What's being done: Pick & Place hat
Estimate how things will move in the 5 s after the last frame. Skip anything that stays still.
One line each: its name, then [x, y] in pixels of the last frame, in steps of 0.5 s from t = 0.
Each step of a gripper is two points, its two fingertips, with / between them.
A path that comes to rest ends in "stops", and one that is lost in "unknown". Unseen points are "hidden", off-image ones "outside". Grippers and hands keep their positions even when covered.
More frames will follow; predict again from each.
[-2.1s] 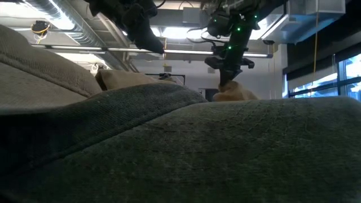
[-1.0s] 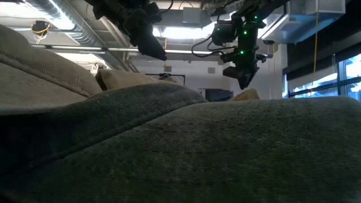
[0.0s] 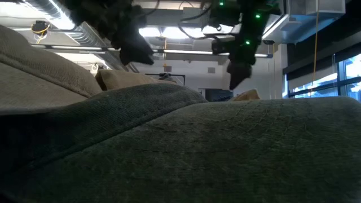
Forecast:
tan cap: [144, 93] [144, 93] [144, 93] [149, 92] [159, 91] [172, 86] [185, 80] [199, 74] [199, 70] [199, 67] [203, 68]
robot's left gripper: [153, 63]/[153, 54] [135, 65]/[130, 51] [124, 100]/[127, 88] [120, 122]/[123, 115] [141, 103]/[141, 103] [180, 54]/[180, 54] [182, 45]/[182, 45] [183, 43]/[183, 43] [187, 41]/[187, 41] [188, 34]/[187, 34] [179, 38]/[177, 40]
robot's right gripper: [231, 88]/[233, 84] [215, 72]/[213, 72] [212, 69]/[210, 69] [213, 72]/[210, 71] [214, 73]/[211, 72] [212, 72]/[211, 70] [204, 38]/[205, 42] [213, 45]/[211, 56] [214, 56]/[212, 61] [216, 52]/[216, 53] [222, 53]/[222, 54]

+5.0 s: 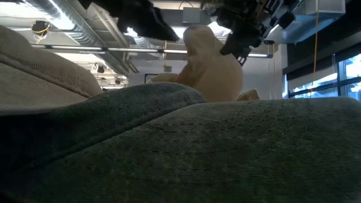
tan cap: [203, 68] [205, 27] [193, 3] [185, 2] [185, 1] [186, 2] [191, 4] [190, 6] [189, 6] [186, 4] [183, 1]
robot's left gripper: [179, 38]/[177, 40] [168, 28]/[166, 21] [176, 29]/[174, 22] [175, 10]/[171, 1] [173, 4]/outside outside [172, 3]/[172, 2] [173, 12]/[173, 11] [172, 11]/[172, 10] [166, 2]/[166, 2] outside
robot's right gripper: [222, 53]/[222, 54] [228, 5]/[228, 6] outside outside outside outside outside outside outside outside outside

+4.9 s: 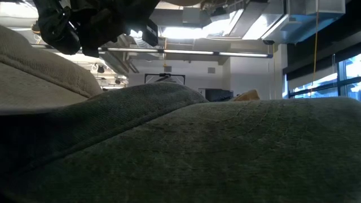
tan cap: [183, 1] [183, 2] [183, 2] [182, 2] [182, 2] [182, 2] [182, 2] [187, 4] [205, 13] [222, 23] [231, 39]
robot's left gripper: outside outside outside outside outside outside outside outside outside [156, 26]/[149, 18] [156, 32]/[150, 25]
robot's right gripper: outside outside outside outside outside outside outside outside outside outside [221, 15]/[222, 16]

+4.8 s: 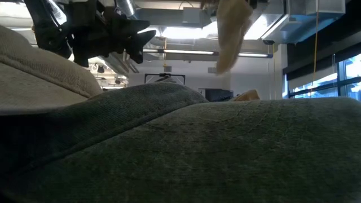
tan cap: [232, 28] [229, 54] [225, 80] [224, 96] [226, 98] stops
robot's left gripper: [156, 32]/[150, 24] [156, 32]/[150, 25] [156, 32]/[150, 25] [156, 33]/[150, 25] [156, 33]/[150, 25] [156, 32]/[150, 24] [153, 41]/[146, 30] [122, 94]/[115, 87] [57, 76]/[40, 61] outside [14, 160]/[3, 162]
robot's right gripper: outside [217, 35]/[217, 36] [214, 69]/[215, 69] [220, 84]/[221, 84] [226, 87]/[228, 87] [215, 51]/[217, 55] [204, 39]/[201, 47] [203, 58]/[203, 62] [203, 61]/[203, 64] [205, 63]/[205, 66] [205, 63]/[205, 66]

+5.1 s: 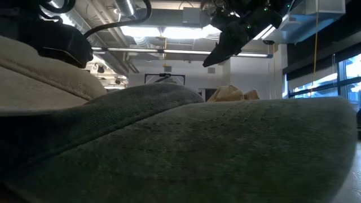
beige cap: [41, 83] [68, 80] [129, 93] [167, 96] [176, 90] [178, 89] [177, 90] [190, 64] [202, 37] [213, 55] [217, 63]
dark green cap: [184, 147] [178, 144] [217, 134] [235, 130] [237, 130] stops
robot's left gripper: [11, 160]/[9, 160] [90, 96]/[90, 96] [152, 60]/[152, 60] [173, 50]/[173, 50] [178, 44]/[178, 44] [182, 39]/[182, 39] [181, 39]/[181, 39] [177, 39]/[177, 38] [157, 45]/[157, 44] stops
robot's right gripper: [205, 63]/[205, 66] [205, 62]/[204, 65] [197, 45]/[197, 53] [198, 23]/[190, 28] [189, 31]/[180, 35] [186, 38]/[179, 39] [184, 41]/[183, 41] [186, 27]/[185, 28] [199, 7]/[199, 7] [210, 30]/[210, 30] [214, 42]/[214, 41]

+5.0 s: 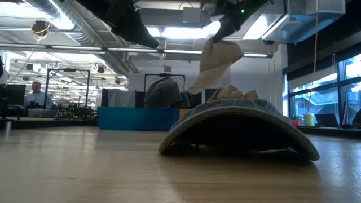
beige cap: [217, 63] [215, 62] [213, 67] [211, 76] [210, 84] [212, 91] [214, 97] [214, 97] [215, 98] [217, 100] [218, 102]
robot's left gripper: [157, 47]/[158, 46] [157, 47]/[158, 46] [157, 47]/[158, 46] [157, 47]/[158, 46] [157, 48]/[157, 47] [158, 55]/[158, 54] [159, 63]/[160, 63] stops
robot's right gripper: [214, 42]/[214, 41] [212, 39]/[213, 39] [218, 46]/[218, 46] [213, 53]/[214, 53] [209, 61]/[209, 61] [209, 78]/[209, 78] [218, 82]/[219, 82] [218, 83]/[220, 81] [225, 76]/[227, 73] [228, 87]/[229, 86] [235, 89]/[237, 84]

